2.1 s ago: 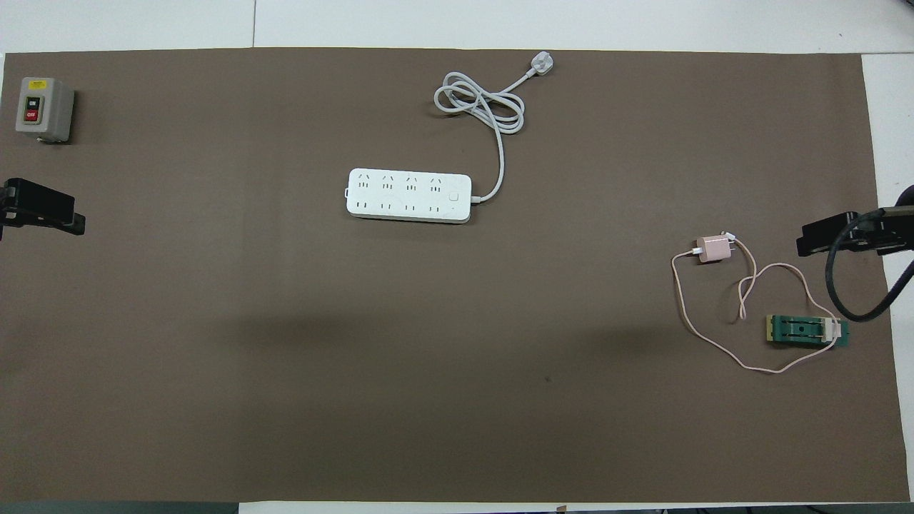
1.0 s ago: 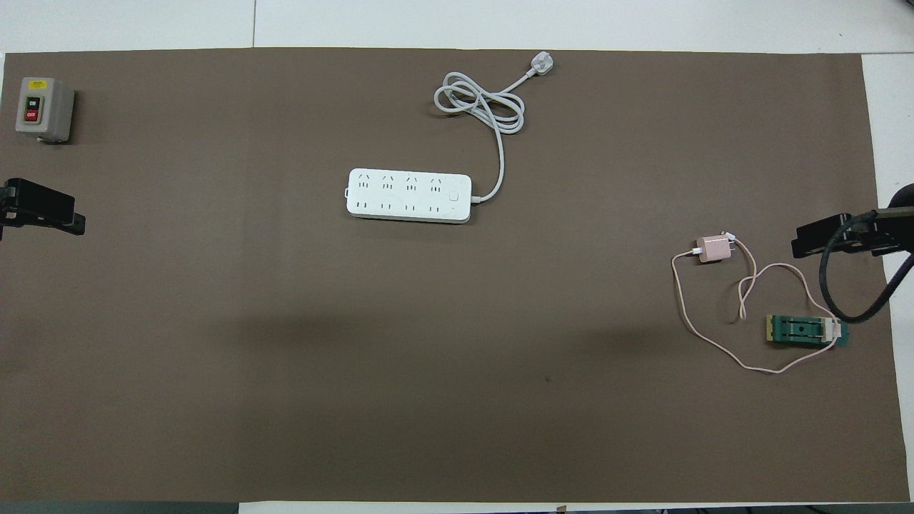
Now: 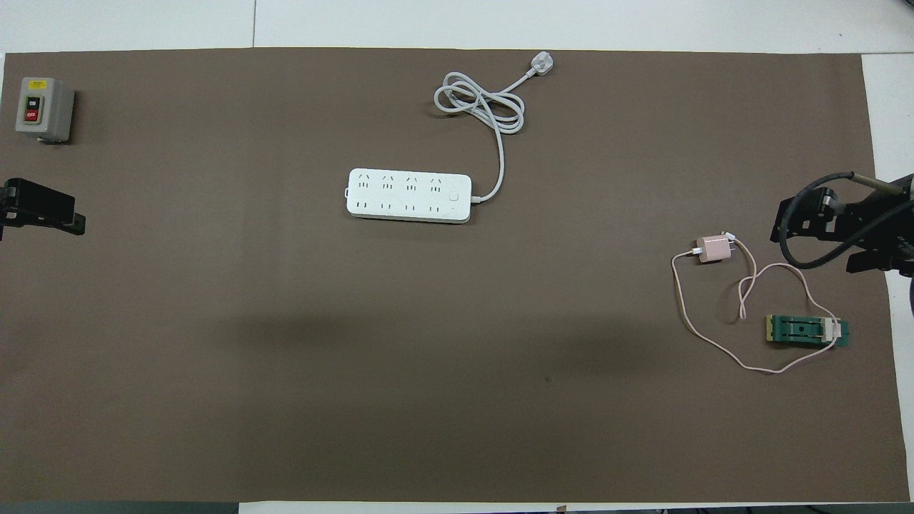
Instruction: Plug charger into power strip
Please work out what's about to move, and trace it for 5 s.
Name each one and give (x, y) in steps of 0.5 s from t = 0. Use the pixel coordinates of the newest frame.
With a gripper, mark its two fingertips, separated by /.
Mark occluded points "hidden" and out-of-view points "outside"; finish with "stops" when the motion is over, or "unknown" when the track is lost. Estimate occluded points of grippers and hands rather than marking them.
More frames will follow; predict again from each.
robot's left gripper: (74, 226)/outside (73, 226)/outside (71, 226)/outside (48, 217)/outside (148, 196)/(99, 211) (245, 178)/(220, 196) (316, 163)/(308, 185) (383, 169)/(388, 188) (414, 184)/(418, 203) (417, 195)/(422, 214) (415, 198)/(421, 216)
robot's right gripper: (850, 262)/(777, 235) (809, 272)/(762, 214) (800, 275)/(775, 215) (790, 277)/(778, 219) (780, 290)/(759, 234) (745, 271)/(728, 220) (728, 269)/(713, 221) (731, 271)/(715, 223) (729, 276)/(712, 230) (723, 271)/(712, 237) (713, 261)/(706, 237)

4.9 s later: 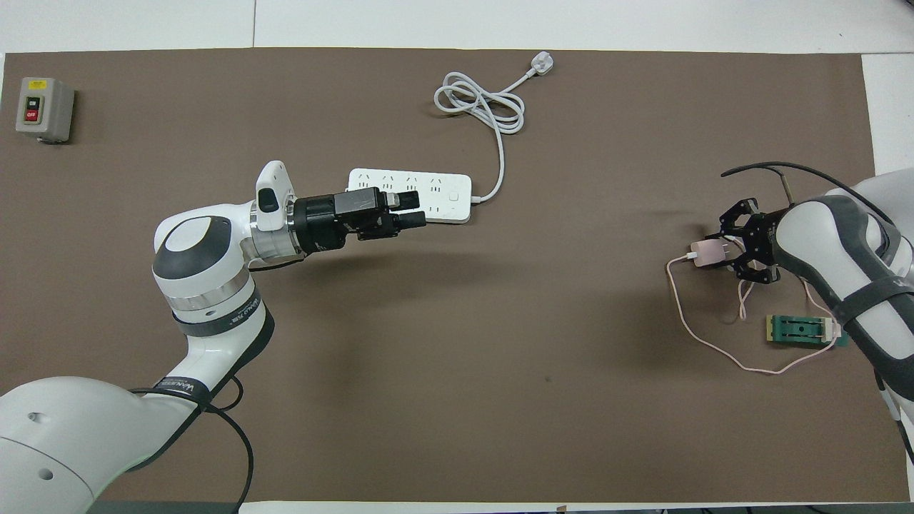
pink charger with cable: (708, 253) (683, 233) (610, 242) (525, 265) (490, 257) (472, 229) (436, 231) (421, 235) (418, 236) (417, 237) (412, 231)
robot's left gripper: (415, 197)/(422, 215) (411, 203)/(418, 220) (404, 201)/(412, 217) (401, 201)/(409, 216) (398, 209)/(406, 222) (398, 224)/(404, 233) (399, 224)/(404, 234) (407, 227)/(410, 236) (409, 227)/(411, 236) (421, 230)/(421, 233) (419, 227)/(419, 230)
robot's right gripper: (715, 262)/(708, 239) (694, 246)/(688, 221) (627, 249)/(622, 221) (536, 281)/(531, 250) (501, 280)/(496, 249) (486, 240)/(481, 210) (447, 245)/(443, 216) (434, 250)/(430, 221) stops

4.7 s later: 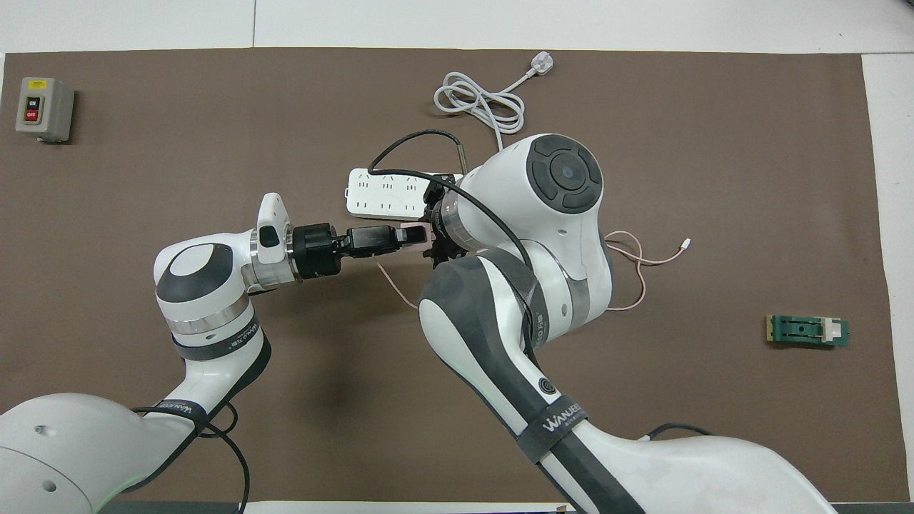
pink charger with cable: (417, 237) (408, 226) (391, 216) (329, 211) (314, 213) (298, 214) (297, 220) (298, 226) (300, 233) (299, 238) (297, 242)
robot's left gripper: (421, 230)/(421, 233) (416, 223)/(416, 226) (400, 207)/(399, 210) (327, 204)/(318, 208) (320, 205)/(311, 208) (320, 205)/(311, 208) (308, 214)/(297, 217) (308, 214)/(297, 217) (311, 228)/(299, 230) stops
robot's right gripper: (429, 251)/(425, 222) (428, 248)/(423, 212) (453, 243)/(448, 184) (559, 233)/(542, 174) (677, 236)/(643, 179) (742, 243)/(687, 202) (765, 246)/(703, 213) (777, 241)/(710, 218) (784, 240)/(715, 224) (833, 241)/(760, 230) (832, 238)/(760, 223)

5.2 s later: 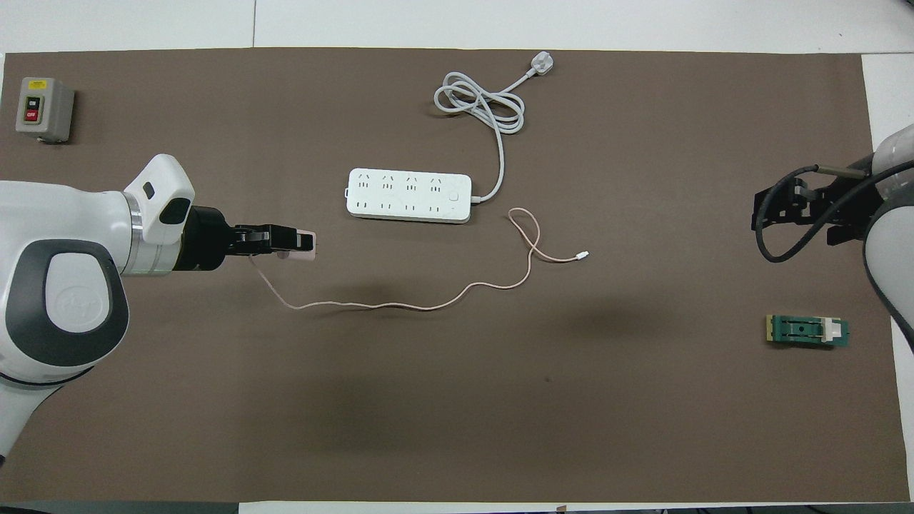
pink charger with cable: (297, 244) (294, 247) (292, 250) (289, 252) (283, 254) (277, 256) (247, 251) (190, 233) (206, 227) (224, 217) (275, 195)
robot's left gripper: (311, 233)/(299, 235) (306, 244)/(293, 246) (306, 244)/(293, 246) (299, 248)/(285, 250) (295, 250)/(281, 252) (295, 250)/(281, 252) (287, 252)/(271, 254) (198, 228)/(177, 232) (211, 224)/(189, 230) (222, 195)/(208, 213) (277, 184)/(272, 205)
robot's right gripper: (829, 237)/(757, 223) (825, 218)/(754, 216) (832, 219)/(761, 217) (840, 221)/(768, 219) stops

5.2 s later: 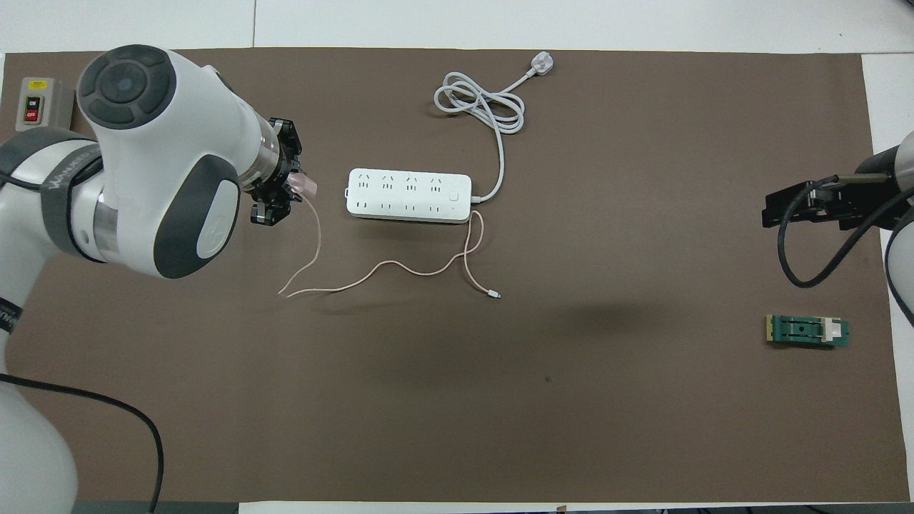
pink charger with cable: (300, 186) (328, 186) (341, 191) (347, 201) (351, 204) (355, 202) stops
robot's left gripper: (298, 175)/(294, 195) (328, 181)/(327, 200) (335, 178)/(334, 196) (342, 194)/(341, 211) (347, 197)/(346, 214) (352, 192)/(351, 209) stops

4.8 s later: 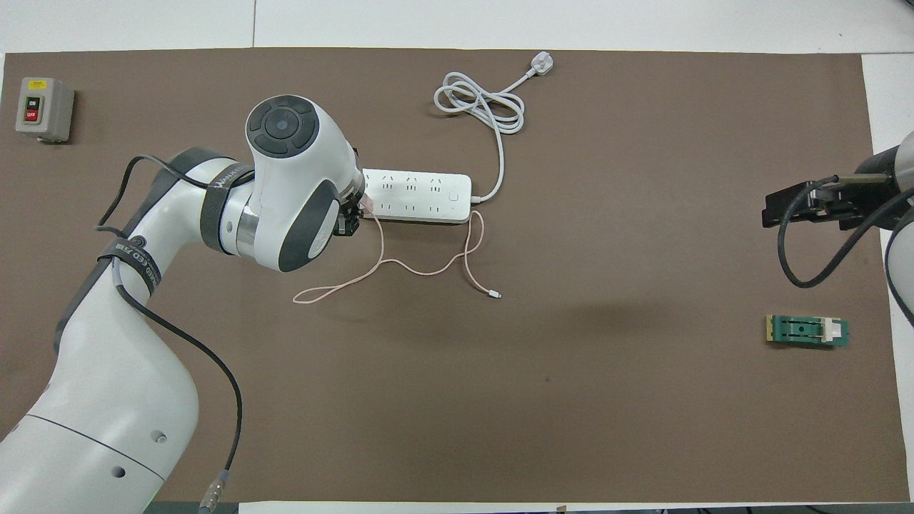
robot's left gripper: (357, 195)/(356, 212) (357, 194)/(356, 211) (355, 193)/(355, 210) (355, 192)/(355, 209) (356, 193)/(355, 209) (356, 193)/(355, 210) (358, 195)/(356, 211) (357, 194)/(356, 211) (354, 189)/(351, 222) (316, 152)/(312, 209) (231, 139)/(214, 204)

